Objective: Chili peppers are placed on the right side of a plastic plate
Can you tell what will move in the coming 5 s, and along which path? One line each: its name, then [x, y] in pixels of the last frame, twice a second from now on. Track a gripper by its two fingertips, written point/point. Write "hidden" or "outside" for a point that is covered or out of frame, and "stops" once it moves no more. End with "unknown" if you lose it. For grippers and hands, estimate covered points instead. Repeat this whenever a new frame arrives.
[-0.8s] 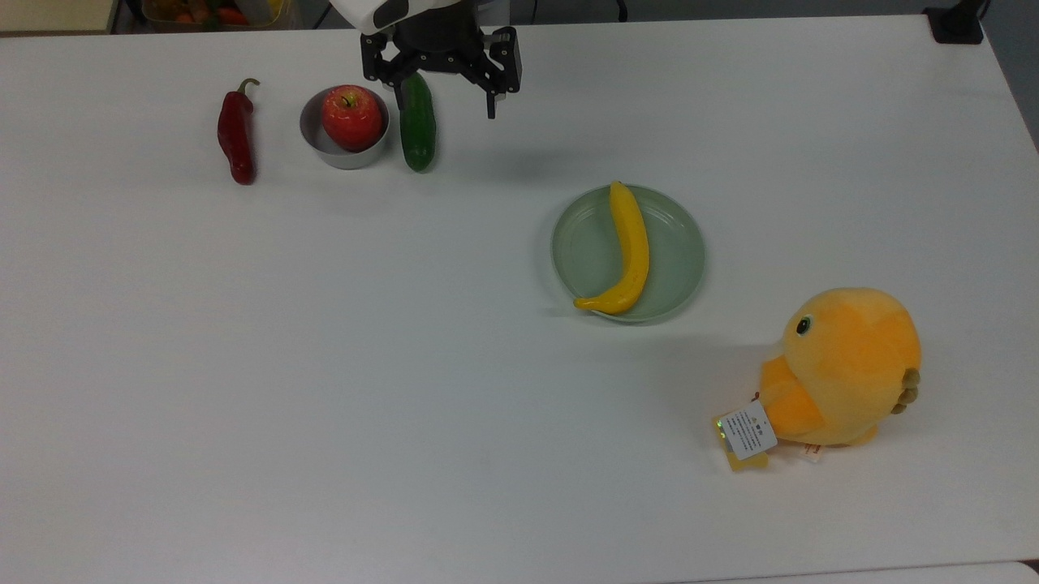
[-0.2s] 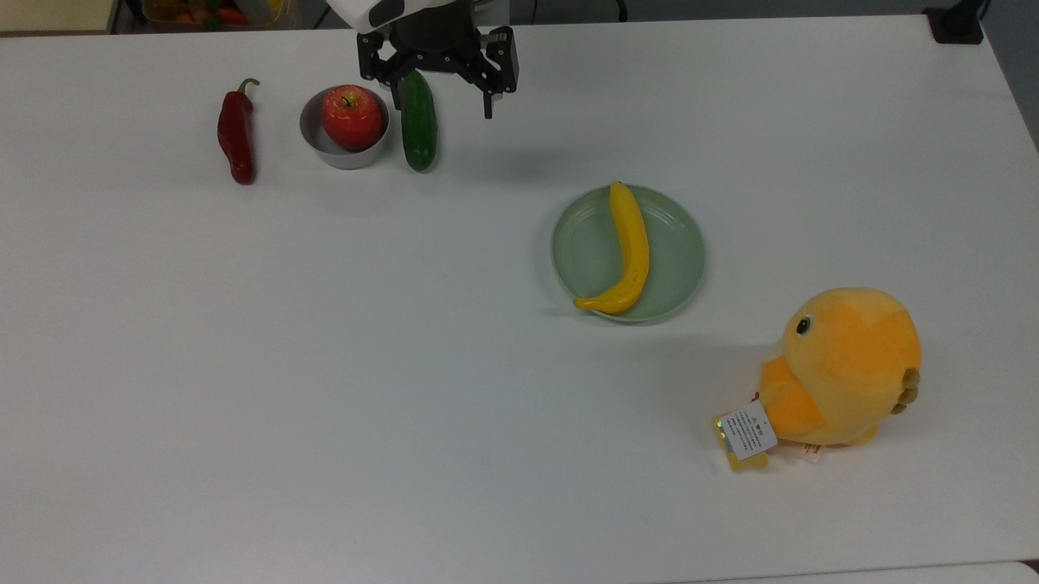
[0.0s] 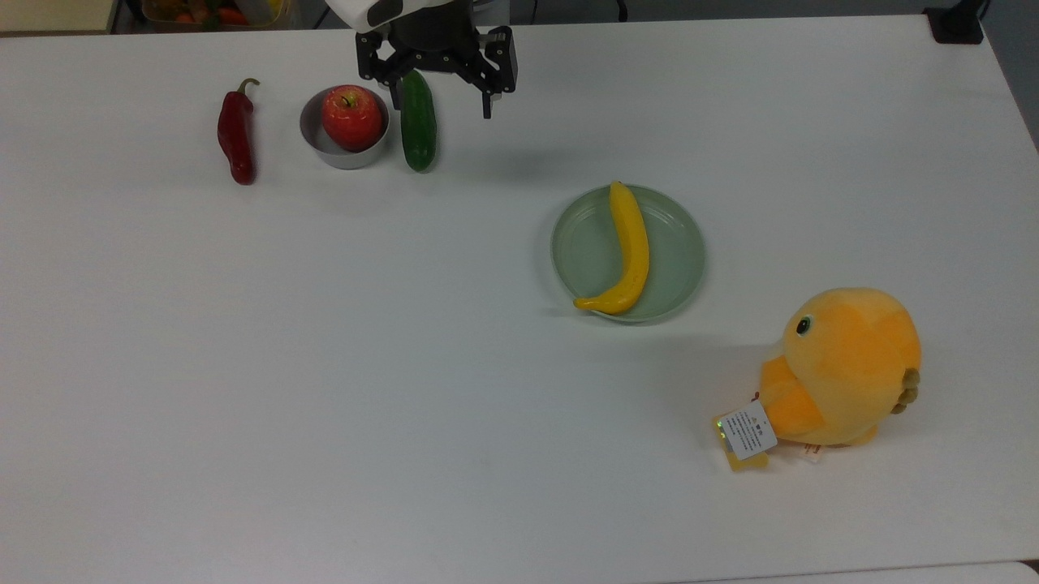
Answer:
red chili pepper: [237, 135] [237, 135] [237, 135] [237, 135] [237, 135] [237, 135] [237, 134] [237, 130] [239, 130] [235, 139] [231, 175]
gripper: [403, 105]/[485, 113] [354, 101]/[435, 111] [264, 86]/[342, 101] [215, 82]/[289, 97] [163, 101]/[236, 108] [168, 135]/[236, 139] [176, 141]/[244, 144] [202, 147]/[268, 148] [230, 148]/[271, 152] [232, 167]/[256, 170] [216, 210]/[241, 214]

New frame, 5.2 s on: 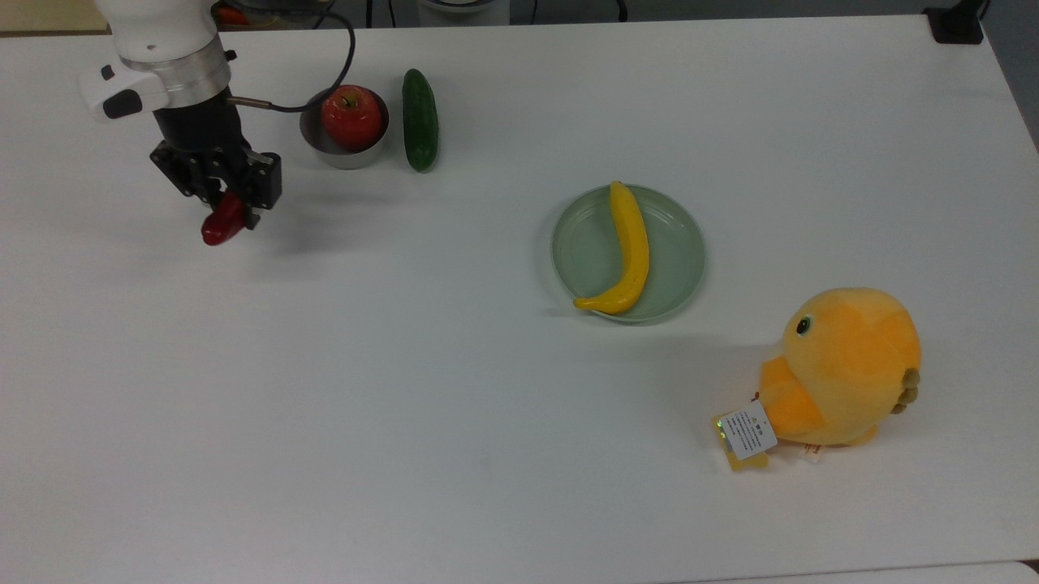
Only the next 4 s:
red chili pepper: [235, 193] [353, 224] [486, 239] [517, 249] [531, 260] stops
gripper: [229, 227]/[254, 231] [348, 257]/[374, 259] [482, 271]/[508, 270] [517, 281]/[542, 280] [514, 276]/[560, 274] [478, 264]/[549, 260] [413, 172]/[493, 168] [384, 115]/[466, 118] [377, 117]/[457, 123]

